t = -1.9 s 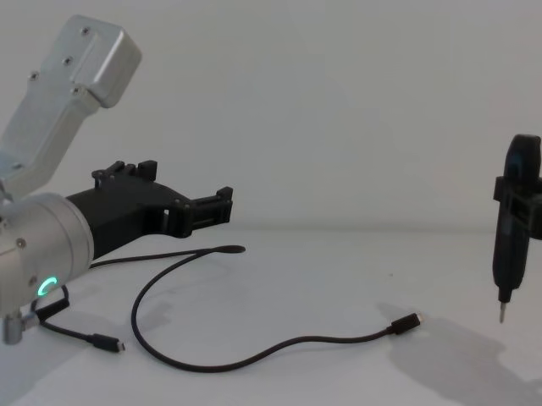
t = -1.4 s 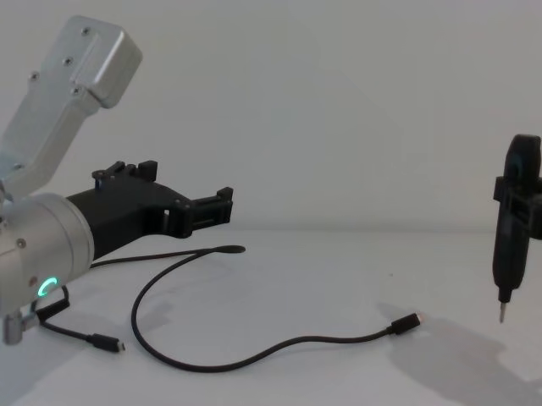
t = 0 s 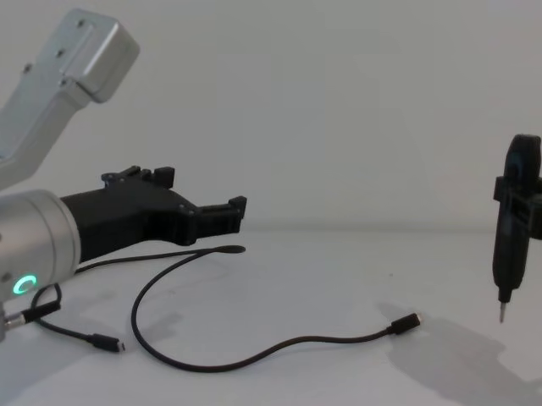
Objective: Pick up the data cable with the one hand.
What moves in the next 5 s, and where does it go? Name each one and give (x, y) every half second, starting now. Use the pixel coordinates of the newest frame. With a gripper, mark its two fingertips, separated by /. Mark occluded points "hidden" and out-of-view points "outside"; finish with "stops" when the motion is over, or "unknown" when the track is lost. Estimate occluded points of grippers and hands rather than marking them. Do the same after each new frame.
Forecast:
left gripper: (240, 205)/(168, 176) (240, 221)/(178, 184) (232, 260)/(186, 219) (240, 288)/(201, 247) (262, 307)/(224, 265) (284, 326)/(245, 281) (294, 340)/(254, 293) (301, 352)/(259, 305) (304, 358)/(265, 313) (304, 357)/(268, 317) (302, 355)/(270, 319)

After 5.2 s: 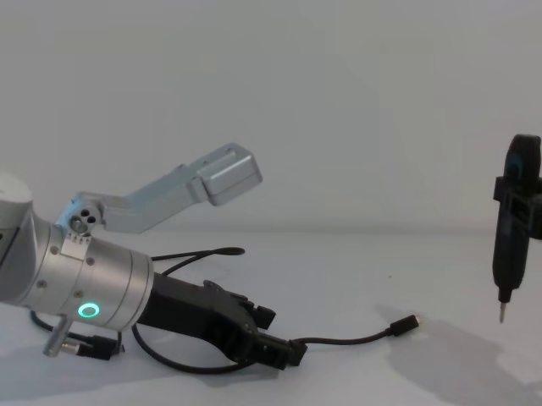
black data cable: (201, 313) (200, 312) (199, 311) (196, 310) (195, 309) (193, 308) (191, 306) (190, 305) (191, 302) (202, 286) (215, 267)
black test pen screwdriver: (515, 217) (515, 217) (515, 217) (515, 217) (515, 217) (515, 217) (515, 217) (515, 217) (515, 217) (515, 214) (519, 185)
left gripper: (302, 354)/(271, 320) (299, 352)/(273, 322) (297, 350)/(274, 323) (295, 348)/(276, 325) (292, 345)/(278, 327) (289, 342)/(278, 328) (285, 340)/(279, 330) (284, 338)/(279, 330) (284, 336)/(279, 328) (307, 311)/(303, 303) (329, 274)/(325, 267)
right gripper: (515, 194)/(500, 188) (515, 194)/(500, 188) (515, 194)/(500, 188) (515, 194)/(500, 188) (515, 194)/(500, 188) (515, 194)/(500, 188) (515, 194)/(500, 188) (515, 194)/(500, 188) (515, 194)/(500, 188) (515, 191)/(500, 185) (521, 161)/(506, 155)

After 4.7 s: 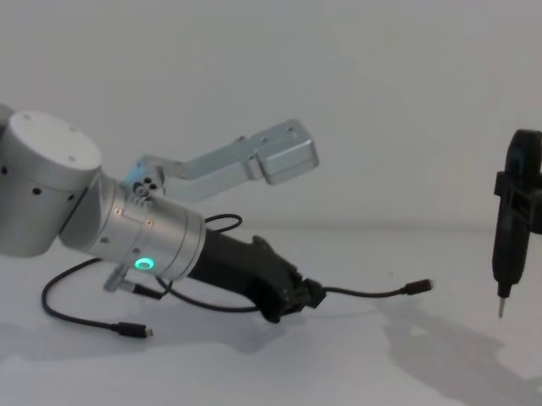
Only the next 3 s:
black data cable: (209, 278) (218, 260) (216, 257) (213, 254) stops
black test pen screwdriver: (515, 212) (522, 167) (515, 151) (509, 134) (490, 136) (484, 140) (480, 142)
left gripper: (321, 296)/(317, 289) (335, 259)/(331, 252) (325, 253)/(322, 246) (316, 247)/(313, 240) stops
right gripper: (516, 189)/(500, 183) (524, 142)/(510, 136) (519, 126)/(505, 119) (514, 109)/(501, 102) (496, 113)/(482, 105) (489, 117)/(474, 110) (485, 119)/(471, 113)

